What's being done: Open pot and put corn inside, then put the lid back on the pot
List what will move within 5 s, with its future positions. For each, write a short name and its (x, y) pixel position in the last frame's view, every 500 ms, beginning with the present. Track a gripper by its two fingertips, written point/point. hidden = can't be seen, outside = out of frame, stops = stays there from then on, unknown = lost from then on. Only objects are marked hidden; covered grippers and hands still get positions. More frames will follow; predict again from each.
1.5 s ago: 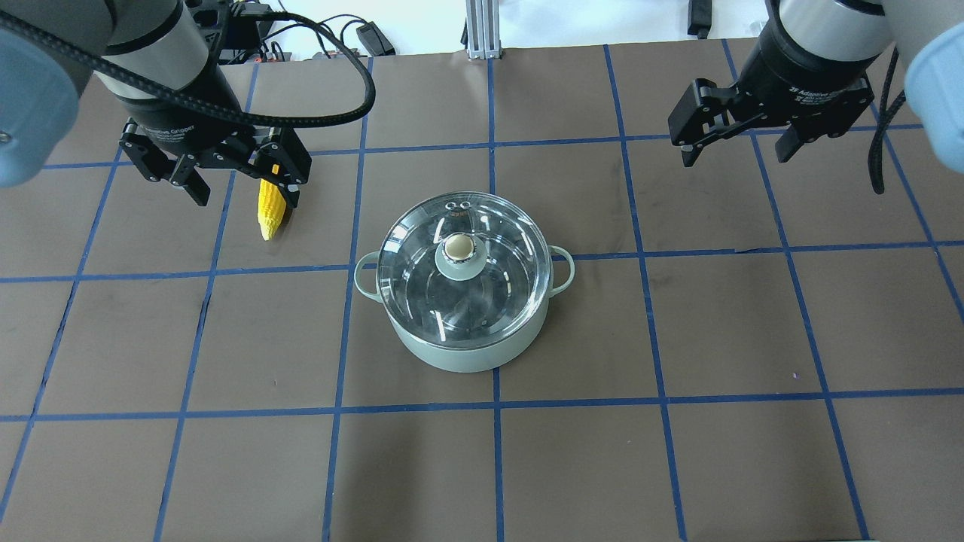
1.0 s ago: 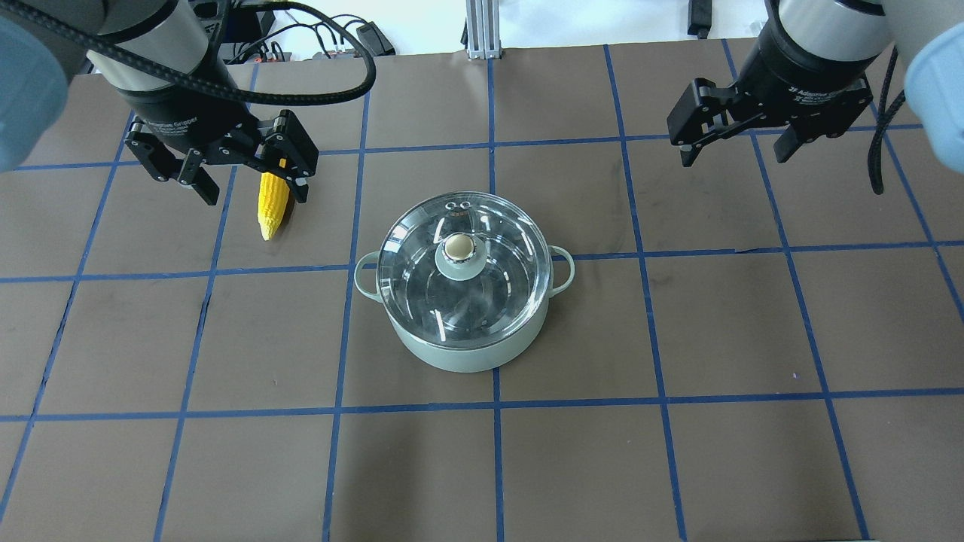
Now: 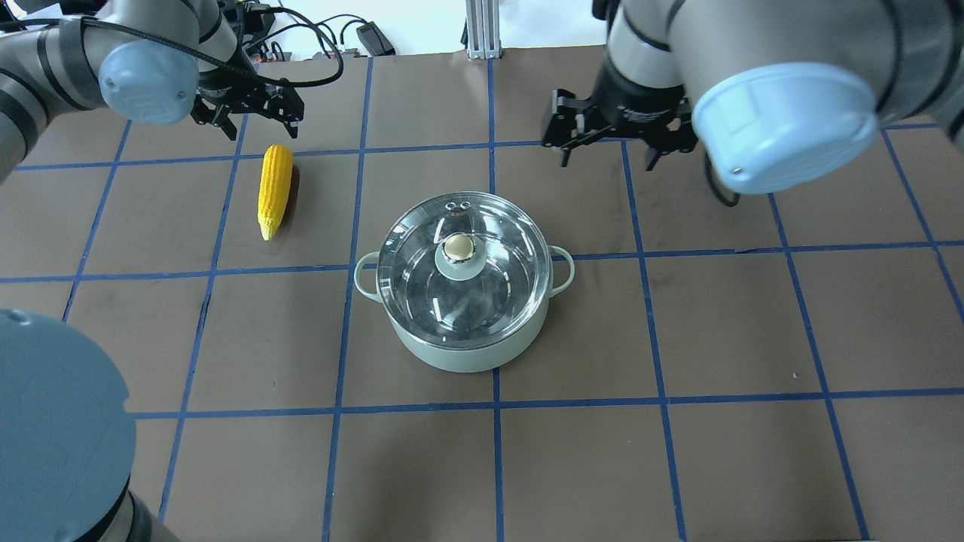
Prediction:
yellow corn cob: (274, 191) (274, 191) (274, 191) (268, 192) (249, 195) (255, 195) (273, 195) (292, 194) (357, 218) (424, 241) (469, 262)
glass pot lid with knob: (464, 268) (464, 268) (464, 268) (464, 268) (464, 268) (479, 252) (503, 227) (527, 202) (589, 212) (652, 223) (695, 233)
robot's left gripper: (235, 135)/(291, 132) (236, 153)/(286, 150) (247, 164)/(294, 160) (254, 177)/(294, 173) (252, 177)/(274, 175) (225, 172)/(246, 170) (265, 171)/(289, 169) (287, 173)/(311, 170) (335, 180)/(358, 176) (429, 220)/(452, 217) (459, 236)/(480, 234)
robot's right gripper: (580, 159)/(658, 162) (451, 186)/(519, 196) (430, 207)/(494, 219) (433, 238)/(494, 246) (443, 249)/(491, 255) (449, 251)/(483, 255) (448, 243)/(482, 247) (501, 182)/(539, 186) (638, 150)/(681, 150) (668, 180)/(712, 179) (676, 212)/(722, 210)

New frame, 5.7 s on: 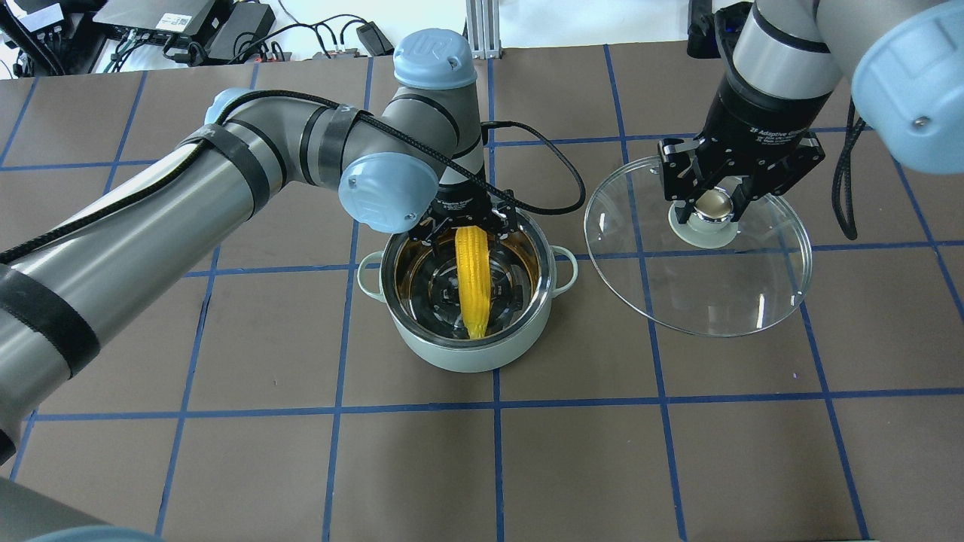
glass pot lid with knob: (697, 245) (628, 239) (559, 232) (516, 236) (493, 249) (469, 262) stops
robot's left gripper: (442, 252)/(488, 247) (399, 216)/(458, 209) (248, 182)/(315, 175) (188, 172)/(261, 164) (188, 171)/(261, 163) (193, 173)/(265, 165) (194, 173)/(265, 166) (190, 173)/(263, 165) stops
robot's right gripper: (678, 218)/(723, 217) (671, 212)/(716, 212) (594, 192)/(636, 192) (461, 218)/(499, 219) (451, 230)/(487, 232) (450, 243)/(485, 244) (445, 247)/(480, 248) (443, 248)/(477, 249) (445, 252)/(480, 253) (447, 256)/(481, 257) (435, 244)/(496, 246)

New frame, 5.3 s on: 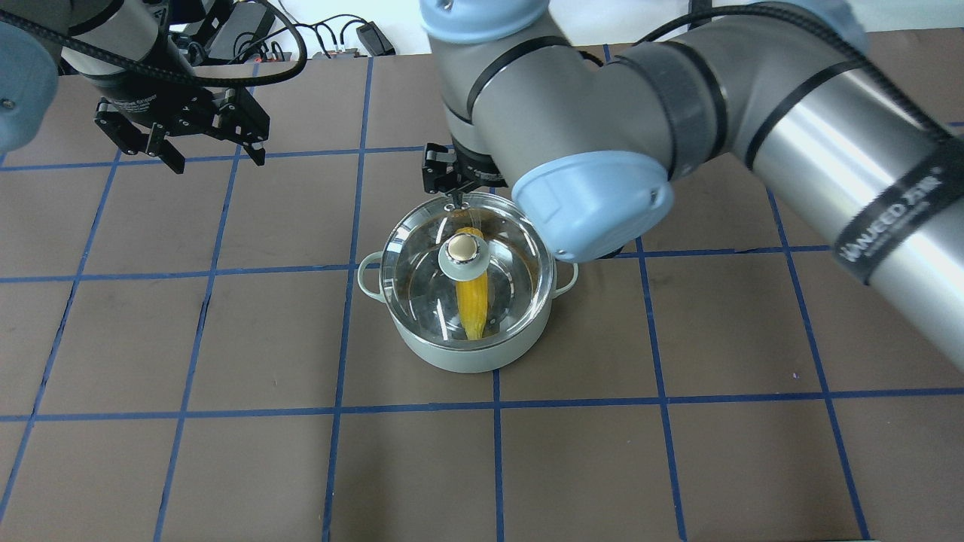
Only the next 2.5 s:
robot's right gripper: (453, 209)/(526, 214) (565, 168)/(651, 171) (624, 154)/(710, 149) (652, 148)/(737, 138) stops

